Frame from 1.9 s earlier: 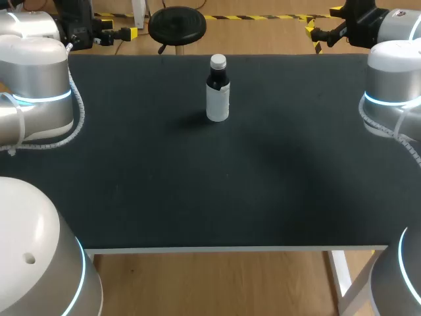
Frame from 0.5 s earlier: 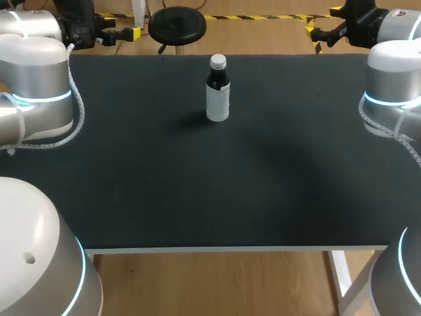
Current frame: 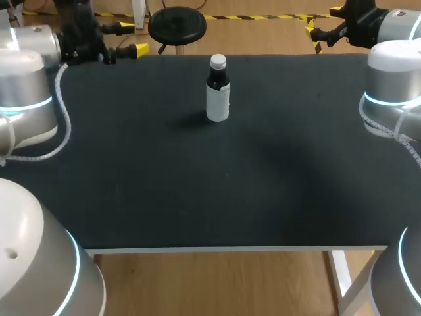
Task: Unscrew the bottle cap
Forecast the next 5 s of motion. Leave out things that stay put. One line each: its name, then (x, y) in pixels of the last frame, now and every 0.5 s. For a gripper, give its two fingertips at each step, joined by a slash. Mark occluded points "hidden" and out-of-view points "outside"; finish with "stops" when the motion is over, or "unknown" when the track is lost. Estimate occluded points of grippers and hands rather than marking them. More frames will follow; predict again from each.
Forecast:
robot's left gripper: (137, 28)/(148, 45) (146, 37)/(150, 54) (146, 35)/(149, 53) (162, 44)/(163, 64) (185, 56)/(183, 77) (200, 60)/(197, 80) (212, 60)/(207, 80) (220, 61)/(214, 80) (227, 62)/(221, 81) (229, 62)/(221, 81) (227, 67)/(224, 76)

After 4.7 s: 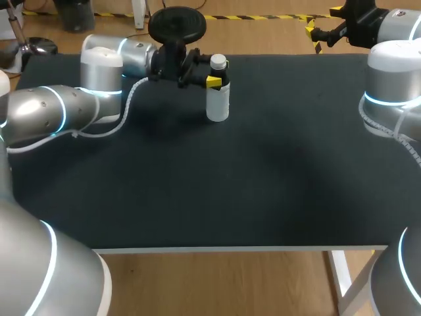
dark bottle with white label: (218, 93) (212, 91) (207, 89) stops
white bottle cap: (218, 62) (212, 60) (205, 58) stops
robot's left gripper: (229, 64)/(223, 79) (226, 65)/(222, 74) (215, 61)/(211, 70) stops
robot's right gripper: (306, 28)/(328, 11) (306, 28)/(328, 11) (306, 28)/(328, 11) (306, 28)/(328, 11) (306, 28)/(328, 11) (306, 28)/(327, 12) (275, 28)/(296, 14) (235, 46)/(256, 30) (214, 56)/(234, 39) (199, 62)/(219, 45) (193, 66)/(212, 50)

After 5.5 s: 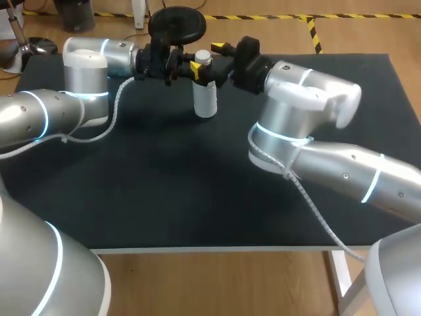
dark bottle with white label: (205, 90) (205, 90) (204, 89) (204, 89) (204, 88) (202, 89) (196, 88) stops
robot's right gripper: (190, 63)/(208, 46) (189, 62)/(207, 46) (192, 57)/(201, 49) (192, 55)/(200, 49) (196, 54)/(199, 47) (198, 57)/(196, 49) (200, 51)/(197, 48) (200, 39)/(197, 35) (214, 36)/(204, 21) (212, 39)/(204, 22) (211, 38)/(205, 22)

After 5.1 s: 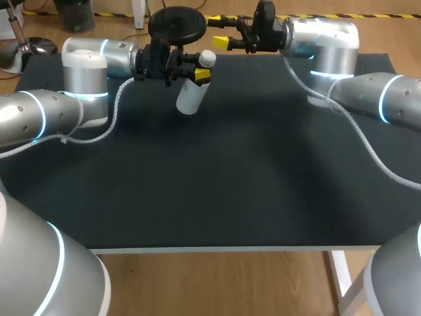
robot's right gripper: (211, 38)/(206, 22) (209, 38)/(207, 22) (208, 38)/(208, 22) (208, 38)/(208, 22) (209, 38)/(208, 22) (209, 38)/(208, 22) (208, 37)/(206, 21) (210, 41)/(206, 25) (210, 46)/(209, 27) (210, 51)/(212, 34) (205, 52)/(212, 37)

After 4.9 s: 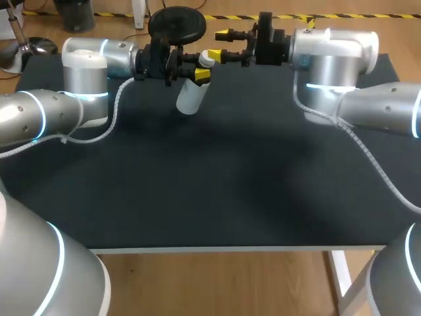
white bottle cap: (207, 59) (207, 59) (207, 59) (207, 59) (207, 58) (206, 58) (221, 53) (237, 47) (264, 69) (275, 95) (272, 112)
robot's right gripper: (206, 52)/(213, 36) (203, 54)/(211, 38) (202, 58)/(210, 42) (203, 61)/(210, 45) (205, 58)/(208, 50) (205, 59)/(205, 51) (205, 50)/(203, 42) (230, 44)/(228, 37) (264, 70)/(264, 65) (273, 97)/(276, 92) (270, 103)/(279, 94)

